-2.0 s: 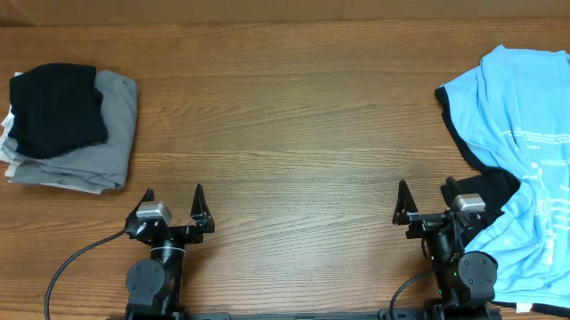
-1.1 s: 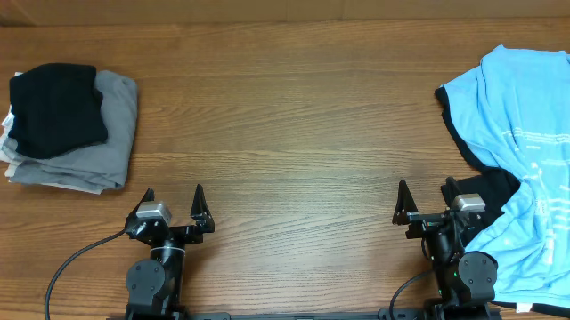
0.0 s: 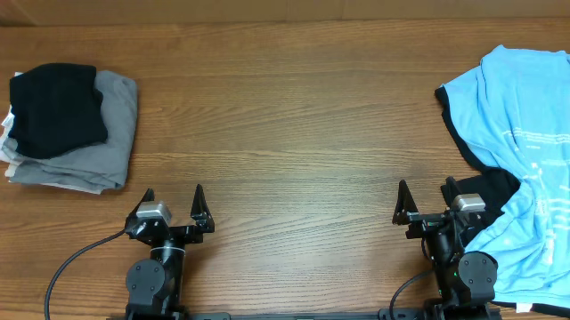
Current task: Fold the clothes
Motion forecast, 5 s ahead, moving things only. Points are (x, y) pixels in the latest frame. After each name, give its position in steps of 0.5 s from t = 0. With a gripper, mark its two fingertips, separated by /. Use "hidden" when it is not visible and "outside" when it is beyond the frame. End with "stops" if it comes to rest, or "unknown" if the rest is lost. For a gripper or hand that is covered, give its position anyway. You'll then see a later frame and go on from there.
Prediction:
robot's left gripper: (153, 191)/(198, 186) (153, 191)/(199, 186) (153, 191)/(199, 186) (150, 192)/(197, 188) (145, 182)/(195, 175) (155, 174)/(203, 168) stops
robot's right gripper: (402, 183)/(447, 179) (402, 183)/(447, 179) (404, 184)/(448, 184) (412, 162)/(457, 167) (411, 140)/(459, 145) (478, 186)/(511, 221) (487, 197)/(510, 231) (499, 211)/(512, 233) (505, 222)/(505, 222) (512, 218)/(512, 218) (511, 218)/(513, 221)

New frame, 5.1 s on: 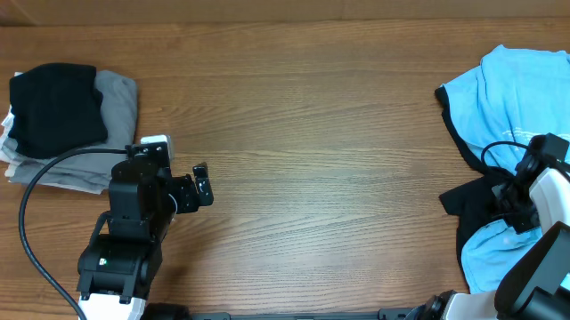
light blue t-shirt: (525, 162) (523, 142) (502, 128) (464, 121) (433, 128) (422, 134) (426, 133) (415, 122) (395, 108) (353, 108) (336, 112)
black t-shirt: (505, 208) (503, 208) (501, 212) (499, 218) (492, 218) (490, 217) (490, 217) (484, 216) (477, 214) (477, 206) (477, 201)
robot's left gripper: (155, 173)/(204, 167) (155, 172)/(204, 166) (155, 171)/(203, 165) (155, 170)/(203, 164) (165, 156)/(211, 149) (248, 168)/(282, 156) (300, 172)/(307, 169) (267, 80)/(267, 80) (235, 58)/(235, 58) (180, 57)/(180, 57) (148, 40)/(162, 33)
robot's right gripper: (511, 219)/(513, 221) (520, 196)/(520, 196) (436, 79)/(437, 79) (301, 93)/(301, 93) (339, 98)/(385, 100) (478, 125)/(516, 159) (483, 136)/(522, 170) (473, 155)/(503, 176) (435, 199)/(437, 200) (500, 191)/(500, 191) (559, 191)/(560, 195)

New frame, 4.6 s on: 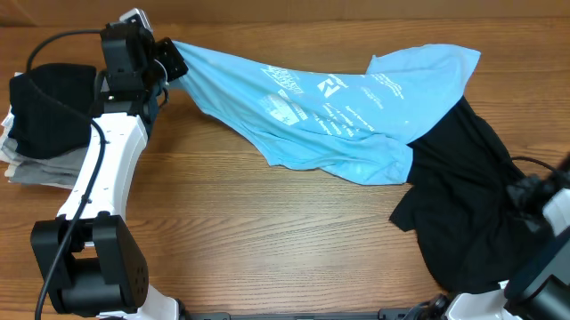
light blue t-shirt: (338, 108) (335, 113) (335, 114) (335, 114) (335, 114) (334, 114) (330, 115) (317, 119) (313, 121) stops
black t-shirt: (477, 203) (477, 201) (477, 201) (477, 201) (477, 201) (477, 201) (477, 201) (481, 207) (493, 210) (502, 213) (507, 220)
robot's left gripper: (172, 49)/(172, 49) (141, 37)/(168, 24) (269, 107)/(301, 102) (320, 167)/(346, 160) (327, 172)/(328, 171) (321, 166)/(341, 156) (315, 165)/(315, 165) (216, 165)/(217, 165) (209, 168)/(209, 168) (218, 169)/(218, 168) (218, 168)/(218, 168)
robot's right gripper: (520, 203)/(520, 203) (554, 162)/(555, 166) (441, 147)/(445, 149) (412, 155)/(417, 157) (412, 154)/(418, 157) (410, 154)/(418, 157) (412, 154)/(420, 158) (443, 145)/(447, 147) (533, 160)/(539, 173) (451, 158)/(464, 165) (515, 142)/(526, 152)

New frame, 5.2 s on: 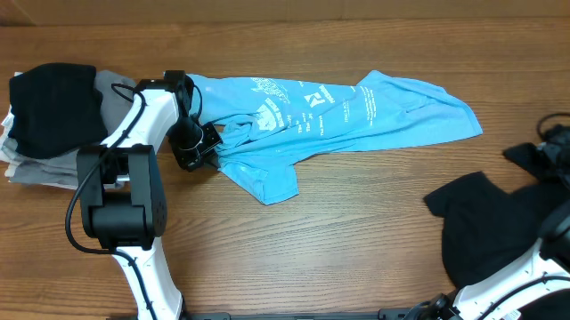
light blue t-shirt: (313, 122) (313, 122) (313, 122) (313, 122) (313, 122) (311, 125) (307, 128) (303, 131) (301, 132) (302, 131) (313, 124)
robot's left gripper: (218, 167)/(219, 167) (218, 167)/(219, 167) (201, 167)/(227, 149) (220, 182)/(246, 167) (219, 174)/(238, 161) (221, 180)/(230, 174) (221, 185)/(225, 183) (217, 193)/(217, 192) (215, 192)/(215, 192) (215, 192)/(215, 192) (206, 136)/(206, 136)
robot's right gripper: (548, 152)/(565, 173) (487, 113)/(514, 141) (447, 128)/(477, 152) (447, 131)/(478, 155) (448, 132)/(479, 155) (448, 133)/(479, 156) (448, 133)/(479, 156) (445, 137)/(476, 160) (442, 129)/(468, 148) (443, 140)/(443, 141) (486, 90)/(486, 90)

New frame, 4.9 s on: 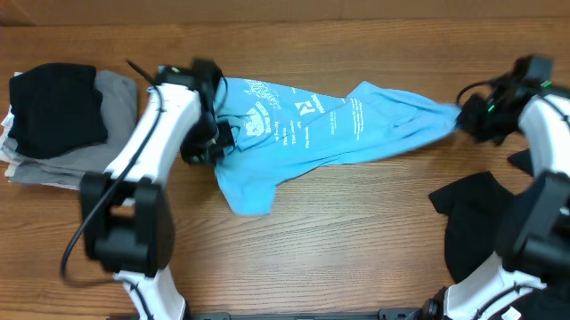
light blue t-shirt: (303, 131) (341, 107) (325, 108) (307, 76) (256, 25) (281, 59) (315, 106) (309, 122) (304, 132) (303, 121) (303, 114)
robot's left gripper: (216, 162)/(217, 162) (133, 93)/(133, 93) (94, 58)/(94, 58) (165, 21)/(165, 21) outside (173, 66)/(173, 66) (214, 166)/(214, 166) (178, 200)/(178, 199) (179, 221)/(180, 221) (177, 187)/(178, 186) (189, 159)/(189, 159)
robot's right gripper: (460, 121)/(461, 121) (559, 48)/(559, 48) outside (494, 15)/(494, 15) outside (505, 54)/(505, 54) (469, 154)/(469, 154) (475, 182)/(476, 182) (481, 182)/(481, 182) (480, 158)/(480, 158) (469, 130)/(469, 130)

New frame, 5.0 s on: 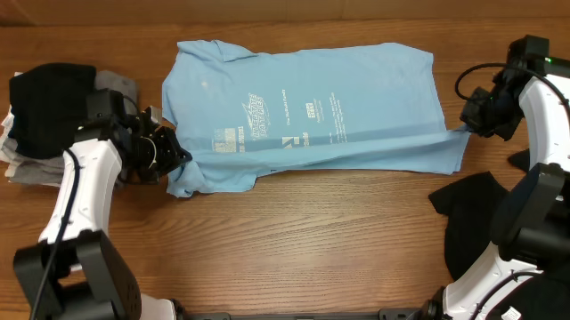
robot's left gripper: (189, 159)/(189, 159) (192, 154)/(192, 154) (192, 154)/(192, 154) (195, 144)/(196, 143) (204, 145)/(219, 128) (239, 164)/(260, 162) (236, 166)/(255, 165) (237, 174)/(255, 174) (245, 176)/(262, 177) (245, 181)/(254, 181) (229, 137)/(229, 137)
robot's right gripper: (469, 130)/(469, 130) (469, 120)/(469, 120) (453, 117)/(455, 118) (452, 118)/(454, 119) (451, 122)/(453, 123) stops

